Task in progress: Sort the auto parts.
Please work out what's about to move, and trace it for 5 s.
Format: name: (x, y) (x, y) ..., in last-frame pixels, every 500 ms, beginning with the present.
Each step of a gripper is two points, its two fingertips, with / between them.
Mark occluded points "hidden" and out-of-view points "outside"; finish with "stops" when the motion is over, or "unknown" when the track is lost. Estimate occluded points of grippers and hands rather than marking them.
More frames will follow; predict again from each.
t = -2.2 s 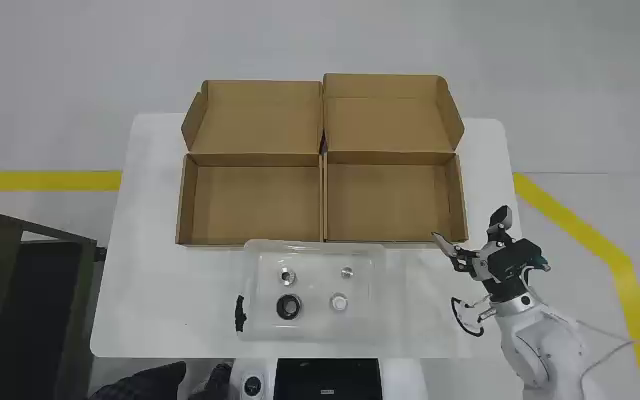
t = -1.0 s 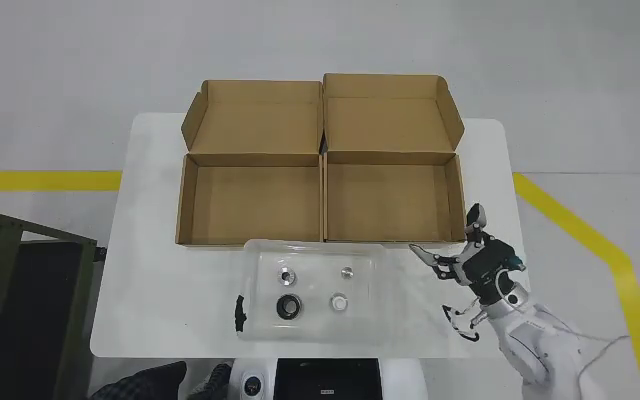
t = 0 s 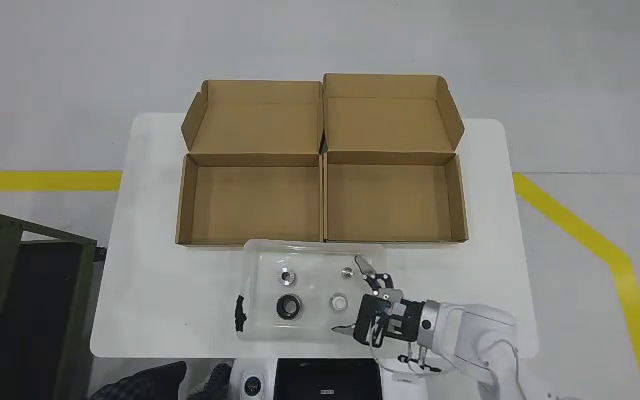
white spray bottle: (339, 302) (339, 302) (339, 302) (337, 301) (338, 294) (352, 268) (370, 237) (377, 212) (370, 194) (363, 180) (357, 178)
robot's right gripper: (333, 332)/(353, 259) (329, 332)/(345, 262) (330, 320)/(340, 273) (331, 311)/(334, 291) (323, 307)/(328, 285) (339, 265)/(347, 246) (365, 233)/(372, 217) (378, 219)/(384, 206) (367, 204)/(378, 192) (353, 176)/(367, 166) (345, 171)/(359, 161)

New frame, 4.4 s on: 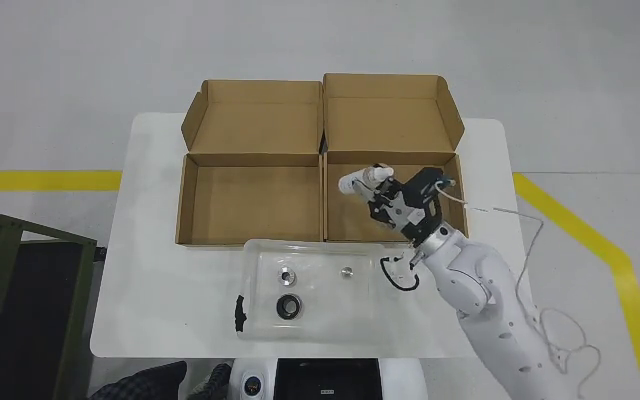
white spray bottle: (364, 180) (358, 179) (352, 177) stops
robot's right gripper: (354, 181)/(368, 170) (346, 169)/(361, 159) (341, 176)/(355, 166) (328, 190)/(371, 157) (325, 238)/(369, 181) (321, 311)/(347, 241) (328, 319)/(350, 253) (331, 308)/(350, 252) (333, 297)/(349, 252) (336, 284)/(344, 260) (327, 279)/(330, 272)

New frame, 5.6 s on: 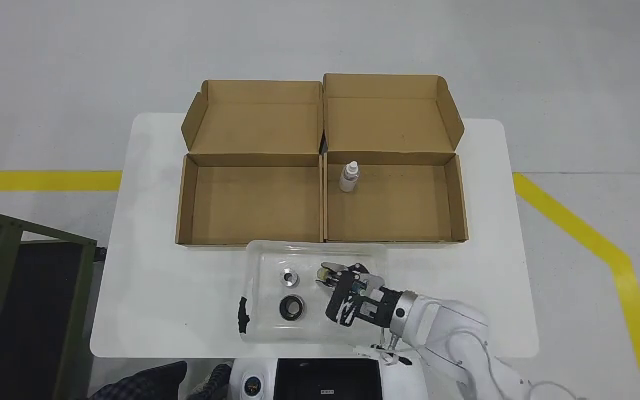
small yellowish fuel filter: (327, 275) (339, 244) (355, 207) stops
robot's right gripper: (317, 277)/(321, 268) (331, 247)/(335, 239) (341, 209)/(346, 203) (346, 209)/(351, 203) (342, 212)/(360, 190) (330, 253)/(357, 204) (304, 306)/(318, 253) (297, 293)/(305, 258) (291, 291)/(298, 258) (286, 291)/(292, 259) (283, 287)/(285, 269)

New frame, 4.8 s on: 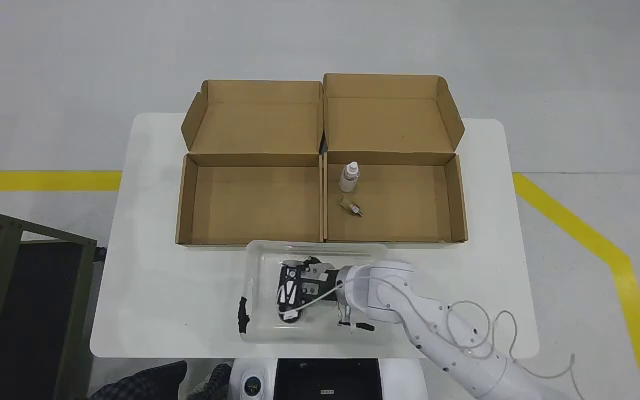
silver metal bushing: hidden hidden (290, 265) (324, 238) (345, 216) (346, 214) (341, 212) (317, 197) (297, 181) (286, 174) (283, 177)
robot's right gripper: (283, 292)/(288, 263) (277, 289)/(280, 270) (282, 275)/(287, 254) (323, 239)/(331, 219) (337, 222)/(345, 204) (337, 222)/(345, 204) (334, 219)/(343, 202) (304, 201)/(314, 185) (285, 187)/(295, 172) (276, 180)/(286, 167) (279, 184)/(289, 172)

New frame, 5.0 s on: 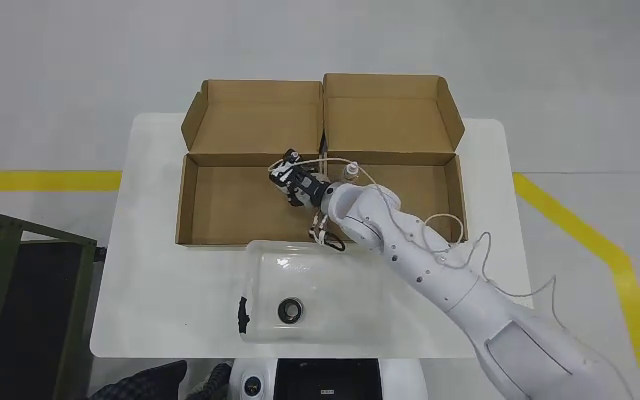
black cylindrical bearing: (290, 310) (290, 310) (290, 310) (290, 310) (290, 310) (290, 310) (290, 310) (289, 309) (286, 307) (282, 304) (282, 290)
robot's right gripper: (279, 184)/(289, 172) (280, 186)/(289, 174) (266, 191)/(283, 165) (255, 217)/(269, 183) (289, 263)/(301, 220) (303, 294)/(313, 254) (312, 324)/(316, 281) (297, 324)/(298, 283) (286, 327)/(285, 283) (278, 318)/(278, 289) (274, 310)/(276, 279)

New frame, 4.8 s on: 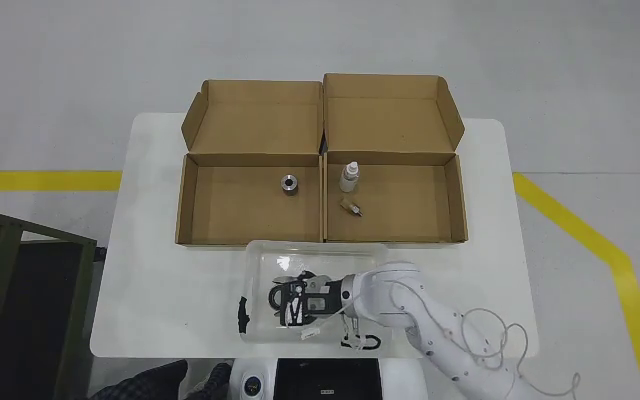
black cylindrical bearing: (281, 297) (284, 279) (300, 254) (307, 234) (303, 221) (300, 208) (294, 202) (287, 200) (287, 204) stops
robot's right gripper: (276, 313)/(277, 283) (275, 296)/(281, 264) (298, 269)/(305, 237) (305, 241)/(315, 213) (312, 231)/(322, 205) (295, 220)/(309, 194) (278, 209)/(293, 185) (277, 211)/(290, 188) (278, 214)/(290, 192) (278, 216)/(291, 193) (272, 218)/(290, 185)

